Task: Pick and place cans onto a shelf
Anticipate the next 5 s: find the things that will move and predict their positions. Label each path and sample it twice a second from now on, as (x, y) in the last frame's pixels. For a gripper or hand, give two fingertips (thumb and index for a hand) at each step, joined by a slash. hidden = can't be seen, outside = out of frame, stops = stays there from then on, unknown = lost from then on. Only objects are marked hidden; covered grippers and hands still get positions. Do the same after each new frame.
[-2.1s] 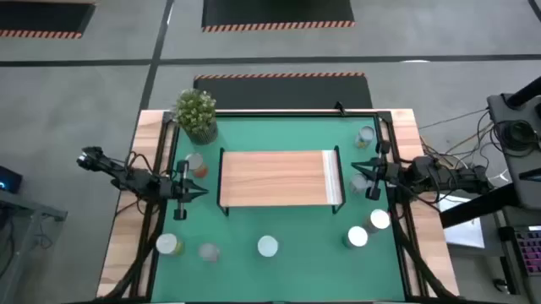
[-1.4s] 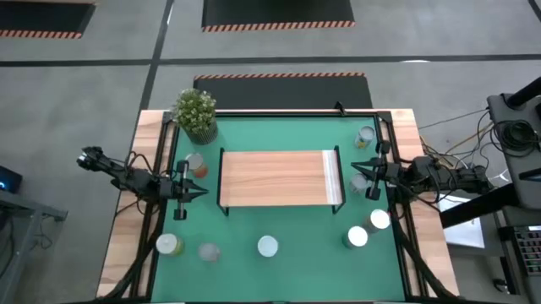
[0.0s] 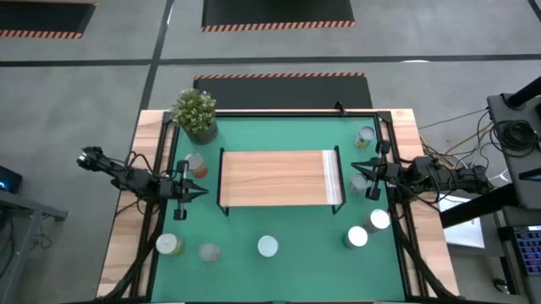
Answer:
robot's left gripper: (208, 192)/(208, 192) (208, 192)/(208, 192) (208, 192)/(208, 192) (208, 192)/(208, 192) (208, 192)/(208, 192) (204, 188)/(204, 188) (199, 183)/(199, 183) (194, 179)/(194, 179) (189, 175)/(189, 175) (177, 167)/(177, 167) (169, 161)/(169, 161)
robot's right gripper: (345, 167)/(345, 167) (345, 167)/(345, 167) (345, 167)/(345, 167) (345, 167)/(345, 167) (345, 167)/(345, 167) (346, 165)/(346, 165) (349, 160)/(349, 160) (349, 147)/(349, 147) (348, 145)/(348, 145) (350, 139)/(350, 139) (357, 129)/(357, 129)

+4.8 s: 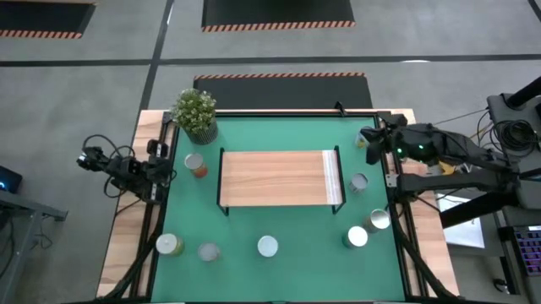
can with colorful label and silver lid: (364, 137) (364, 137) (364, 137) (364, 137) (364, 137) (364, 137) (364, 137) (364, 137) (364, 137) (344, 143) (320, 151)
robot's right gripper: (351, 134)/(351, 134) (355, 125)/(355, 125) (356, 117)/(356, 117) (358, 122)/(365, 120) (353, 125)/(370, 120) (355, 127)/(373, 122) (359, 131)/(376, 124) (358, 137)/(375, 130) (360, 136)/(373, 130) (358, 114)/(373, 109) (333, 110)/(346, 104)

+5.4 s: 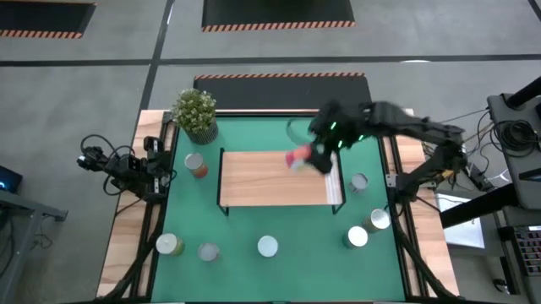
can with colorful label and silver lid: (301, 158) (300, 176) (303, 175) (303, 175) (303, 175) (294, 176) (282, 177) (276, 178) (276, 178) (275, 178) (270, 183)
robot's left gripper: (171, 154)/(171, 154) (171, 154)/(171, 154) (171, 154)/(171, 154) (171, 154)/(171, 154) (173, 155)/(173, 155) (174, 155)/(174, 155) (174, 155)/(174, 155) (171, 163)/(171, 163) (204, 182)/(204, 182) (263, 209)/(263, 209) (267, 207)/(267, 207)
robot's right gripper: (306, 164)/(311, 149) (304, 177)/(309, 161) (299, 178)/(305, 159) (306, 171)/(309, 155) (307, 166)/(307, 164) (303, 170)/(303, 170) (275, 173)/(275, 173) (293, 162)/(293, 162) (298, 167)/(298, 167) (287, 171)/(287, 171) (280, 181)/(280, 181)

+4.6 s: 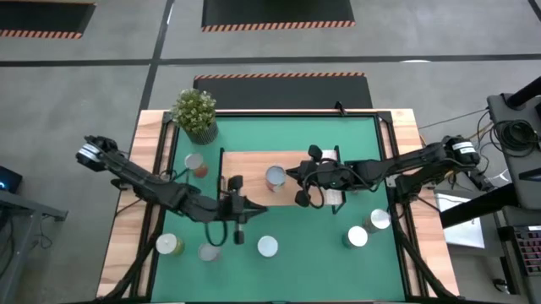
robot's left gripper: (267, 209)/(267, 209) (265, 206)/(265, 206) (268, 202)/(268, 202) (267, 195)/(267, 195) (270, 183)/(270, 183) (271, 184)/(271, 184) (270, 183)/(270, 183) (268, 183)/(268, 183) (267, 189)/(267, 189) (268, 207)/(268, 207) (273, 181)/(273, 181)
robot's right gripper: (285, 172)/(285, 172) (280, 181)/(280, 181) (291, 180)/(291, 180) (301, 178)/(301, 177) (309, 177)/(309, 177) stops

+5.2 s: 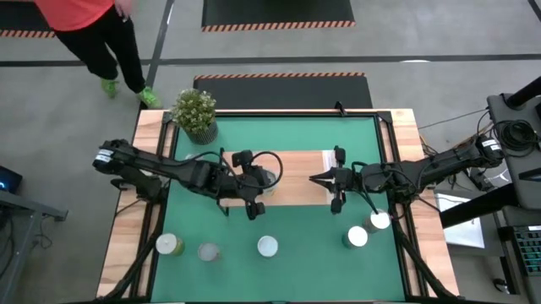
can with colorful label and silver lid: (266, 182) (260, 182) (259, 185) hidden hidden hidden hidden hidden (233, 194) stops
human hand: (130, 15)/(124, 20) (138, 19)/(133, 25) (134, 17)/(128, 21) (139, 20)/(134, 25) (132, 33)/(126, 38) (112, 70)/(105, 77) (77, 93)/(70, 98) (80, 100)/(72, 105) (106, 85)/(99, 91) (149, 52)/(143, 57) (158, 37)/(151, 42)
robot's left gripper: (269, 181)/(269, 181) (259, 181)/(259, 181) (264, 177)/(264, 177) (262, 181)/(262, 181) (249, 185)/(249, 185) (242, 187)/(242, 187) (238, 189)/(238, 189) (237, 189)/(237, 189) (237, 191)/(237, 191) (237, 206)/(237, 206) (237, 216)/(237, 216)

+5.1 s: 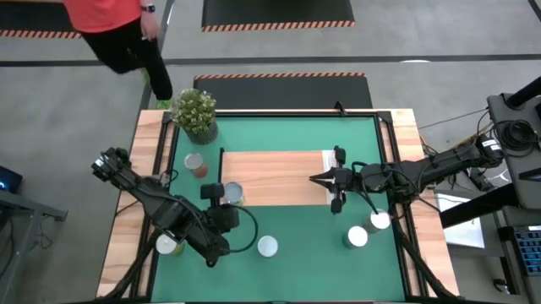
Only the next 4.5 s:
human hand: (158, 35)/(150, 41) outside outside outside outside outside outside outside outside (397, 28)/(391, 33)
robot's left gripper: (237, 216)/(237, 216) (234, 215)/(234, 215) (232, 214)/(232, 214) (232, 212)/(232, 212) (231, 209)/(231, 209) (230, 203)/(230, 203) (227, 197)/(227, 197) (229, 198)/(229, 198) (236, 180)/(236, 180) (236, 180)/(236, 180)

